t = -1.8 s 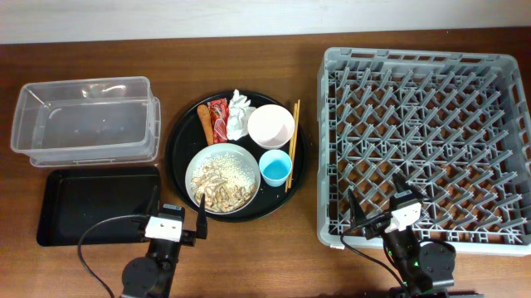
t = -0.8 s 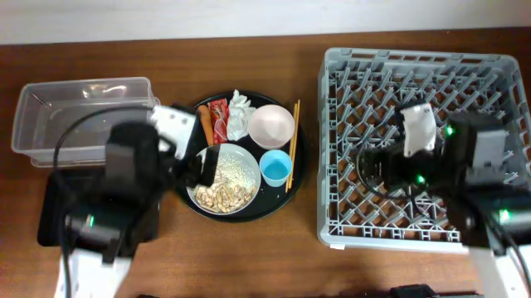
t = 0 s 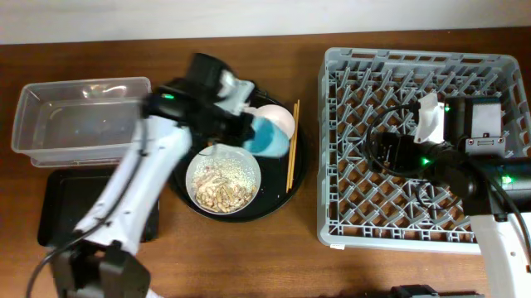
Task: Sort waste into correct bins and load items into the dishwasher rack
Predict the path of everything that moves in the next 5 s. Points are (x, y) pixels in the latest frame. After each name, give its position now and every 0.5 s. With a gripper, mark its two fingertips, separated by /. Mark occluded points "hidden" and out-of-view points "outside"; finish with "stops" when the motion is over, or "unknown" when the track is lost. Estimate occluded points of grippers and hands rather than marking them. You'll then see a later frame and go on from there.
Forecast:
blue cup: (265, 137) (298, 124) (406, 146) hidden hidden (430, 172) stops
pale pink bowl: (271, 127) (271, 127) (271, 127) (271, 127) (270, 128) (267, 134) (265, 140) hidden (398, 129) (389, 146) (389, 146)
wooden chopstick: (291, 147) (291, 147) (291, 147) (291, 147) (290, 148) (288, 148) (288, 148) (288, 148) (288, 148) (286, 147) (318, 148)
robot's left gripper: (258, 139)/(258, 139) (267, 121)/(267, 121) (268, 118)/(273, 125) (265, 119)/(274, 125) (171, 131)/(206, 127) (95, 150)/(154, 144) stops
robot's right gripper: (366, 145)/(409, 151) (274, 145)/(292, 117) (383, 161)/(408, 161) (422, 163)/(459, 188) (287, 121)/(313, 120) (282, 137)/(293, 138) (311, 107)/(311, 107) (442, 102)/(442, 102) (340, 104)/(368, 100) (281, 151)/(288, 151) (347, 115)/(348, 115)

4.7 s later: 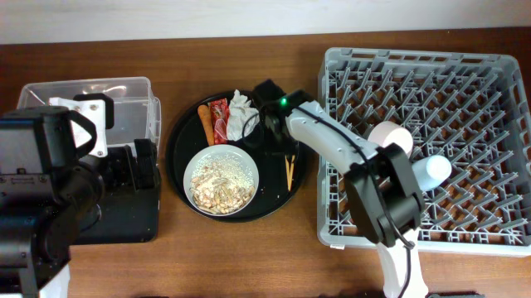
wooden chopstick: (285, 147) (339, 149) stops
wooden chopstick: (295, 145) (295, 145) (321, 138) (342, 135) (339, 147) stops
crumpled white napkin: (242, 116) (242, 116) (243, 115) (244, 114) (244, 114) (244, 114) (244, 114) (244, 114) (244, 116) (241, 114) (129, 122)
robot's left gripper: (96, 151)/(155, 145) (96, 151)/(155, 146) (96, 151)/(155, 145) (96, 151)/(155, 145) (96, 151)/(155, 146) (96, 151)/(155, 145) (95, 151)/(154, 146) (115, 127)/(169, 122) (243, 111)/(266, 116) (251, 114)/(251, 114) (109, 93)/(110, 93)
robot's right gripper: (284, 150)/(285, 150) (305, 130)/(330, 128) (287, 152)/(287, 152) (333, 136)/(346, 136) (256, 138)/(278, 134) (416, 137)/(481, 135) (378, 180)/(422, 178) stops

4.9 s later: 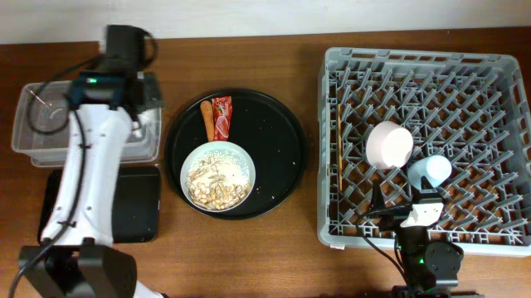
crumpled white napkin: (133, 120) (112, 132) stops
red wrapper: (222, 118) (222, 118) (225, 120) (151, 111) (124, 126) (122, 130) stops
orange carrot: (208, 121) (208, 121) hidden (208, 121) (208, 121) (209, 121) (160, 141) (120, 178) (127, 201) (123, 199) (123, 199)
light grey plate: (217, 176) (217, 176) (217, 176) (217, 176) (217, 176) (217, 176) (217, 176) (217, 176) (217, 176) (216, 169) (202, 166)
rice and peanut shell scraps: (218, 180) (218, 180) (218, 180) (218, 180) (218, 180) (218, 180) (218, 180) (218, 180) (218, 180) (217, 174) (199, 176)
robot's left gripper: (140, 96)/(140, 96) (188, 104)/(218, 101) (225, 127)/(238, 127) (167, 103)/(167, 103) (152, 106)/(175, 97) (203, 118)/(220, 117) (182, 91)/(188, 90) (112, 198)/(117, 194) (177, 161)/(200, 154) (252, 187)/(252, 187) (244, 167)/(244, 167)

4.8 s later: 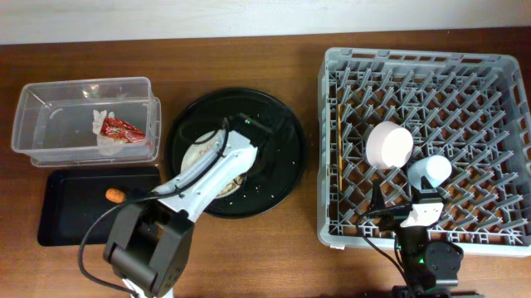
light grey plate: (216, 164) (181, 169) (147, 175) (138, 175) (179, 152) (323, 84) (341, 137) (347, 137) stops
rice and peanut shell scraps: (216, 169) (174, 186) (133, 203) (116, 210) stops
robot's left gripper: (251, 173)/(251, 173) (207, 177)/(207, 177) (153, 171)/(153, 171) (110, 190)/(110, 190) (169, 161)/(169, 161) (338, 93)/(338, 93) (299, 147)/(326, 143) (146, 149)/(201, 159) (148, 192)/(195, 198) (153, 188)/(198, 193) (153, 188)/(198, 193)

